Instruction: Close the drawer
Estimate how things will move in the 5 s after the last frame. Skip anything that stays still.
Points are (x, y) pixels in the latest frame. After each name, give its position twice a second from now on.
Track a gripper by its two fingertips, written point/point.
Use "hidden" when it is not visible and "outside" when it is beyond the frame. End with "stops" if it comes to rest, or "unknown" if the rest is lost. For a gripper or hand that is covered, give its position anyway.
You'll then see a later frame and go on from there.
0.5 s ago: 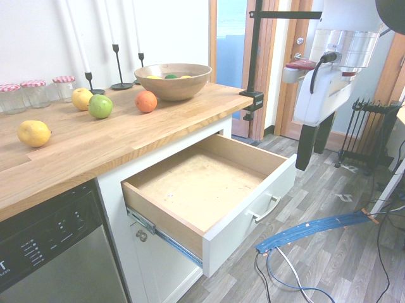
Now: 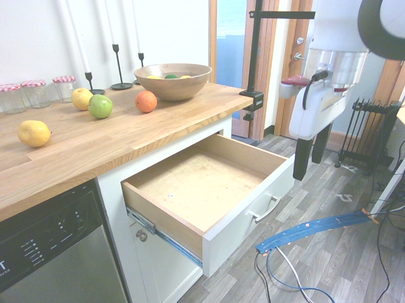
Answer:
white wooden drawer: (210, 192) (210, 192) (210, 192) (210, 192) (210, 192) (210, 192) (205, 189) (199, 186) (192, 183) (177, 175) (165, 169)
robot gripper: (297, 180)/(316, 163) (296, 205)/(313, 187) (295, 229)/(310, 211) (289, 244)/(303, 225) (287, 239)/(297, 225) (287, 234)/(294, 227) (275, 226)/(281, 221) (264, 218)/(268, 214) (251, 208)/(254, 206) (229, 195)/(232, 193) (212, 186)/(215, 185)

